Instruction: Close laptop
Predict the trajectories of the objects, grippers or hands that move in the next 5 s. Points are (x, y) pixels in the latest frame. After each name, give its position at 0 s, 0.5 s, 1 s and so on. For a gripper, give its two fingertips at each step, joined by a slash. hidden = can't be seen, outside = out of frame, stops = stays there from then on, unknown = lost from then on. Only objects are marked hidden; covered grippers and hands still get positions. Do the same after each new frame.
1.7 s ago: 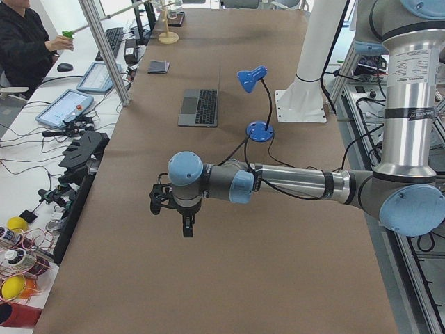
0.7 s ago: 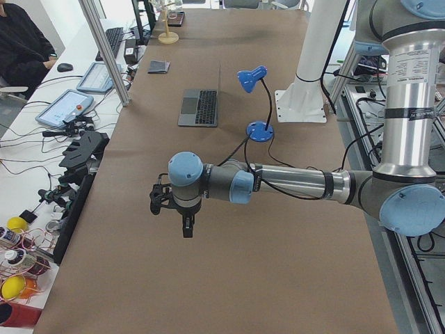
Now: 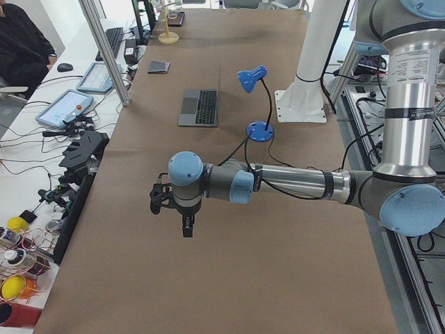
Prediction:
robot's left gripper: (189, 231)/(191, 207) (178, 220)/(181, 196) (171, 176)/(173, 156) (194, 137)/(194, 120) (212, 125)/(212, 117) (225, 119)/(225, 119) (233, 116)/(233, 116) (233, 107)/(233, 107) (233, 100)/(233, 100) (225, 97)/(225, 97) (209, 97)/(209, 97)
robot's right gripper: (221, 5)/outside (213, 5)/outside (203, 15)/(203, 10) (206, 31)/(207, 27) (219, 44)/(219, 43) (234, 49)/(234, 49) (245, 64)/(245, 64) (243, 70)/(243, 70) (235, 71)/(235, 71) (225, 74)/(225, 74) (211, 80)/(211, 80)

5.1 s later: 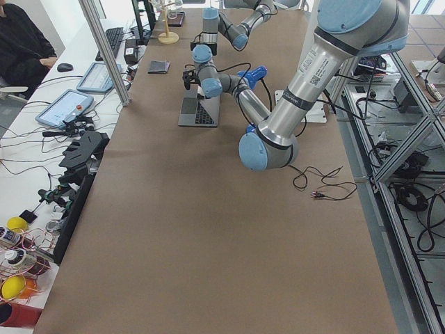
robot's left gripper: (206, 98)/(206, 98) (196, 104)/(196, 104) (193, 108)/(193, 108) (191, 113)/(191, 113) (191, 114)/(191, 114) (188, 106)/(187, 105) (184, 120)/(183, 108) (186, 150)/(187, 134) (189, 187)/(192, 168) (196, 213)/(198, 192) (199, 227)/(200, 204)
robot's right gripper: (208, 80)/(208, 80) (198, 86)/(198, 86) (192, 93)/(192, 93) (191, 95)/(191, 95) (190, 94)/(190, 94) (187, 87)/(188, 86) (185, 62)/(189, 58) (189, 39)/(190, 34) (194, 25)/(194, 19) (204, 13)/(203, 7) (212, 9)/(211, 2)

